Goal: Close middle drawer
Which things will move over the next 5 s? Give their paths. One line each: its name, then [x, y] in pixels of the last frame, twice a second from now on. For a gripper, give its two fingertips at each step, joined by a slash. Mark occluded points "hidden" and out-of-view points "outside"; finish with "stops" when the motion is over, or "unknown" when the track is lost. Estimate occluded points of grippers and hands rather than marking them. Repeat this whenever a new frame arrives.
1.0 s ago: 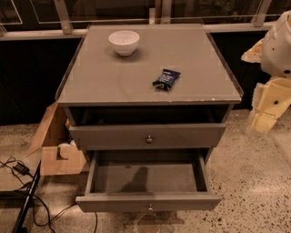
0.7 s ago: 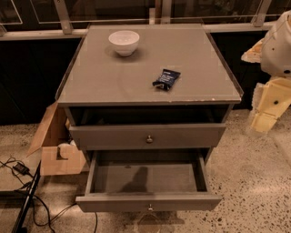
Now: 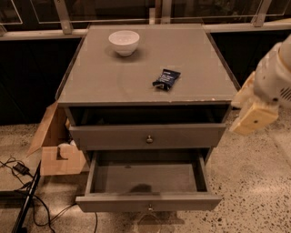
robot gripper: [232, 104]/[231, 131] [217, 150]/[216, 157] [201, 192]/[201, 196] [198, 207]/[197, 211] [194, 222]/[193, 226] [188, 228]/[187, 231] [186, 231]/[186, 231] [181, 228]/[181, 231] [172, 224]/[171, 228] [173, 221]/[172, 225] [174, 217]/[173, 222]

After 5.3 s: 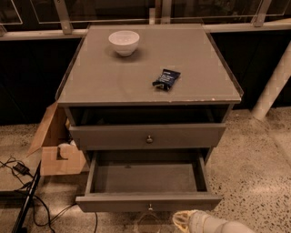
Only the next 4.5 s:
gray wooden drawer with knob: [149, 180] [149, 180] [149, 178] [149, 173] [148, 167] [148, 161] [148, 156] [148, 153] stops
robot gripper: [174, 215]/[173, 219] [173, 209]/[172, 213] [172, 203]/[171, 207] [171, 197]/[170, 200] [168, 188]/[166, 192] [164, 181]/[163, 184] [161, 173]/[160, 176] [159, 167]/[158, 171] [158, 166]/[157, 169] [160, 176]/[159, 179]

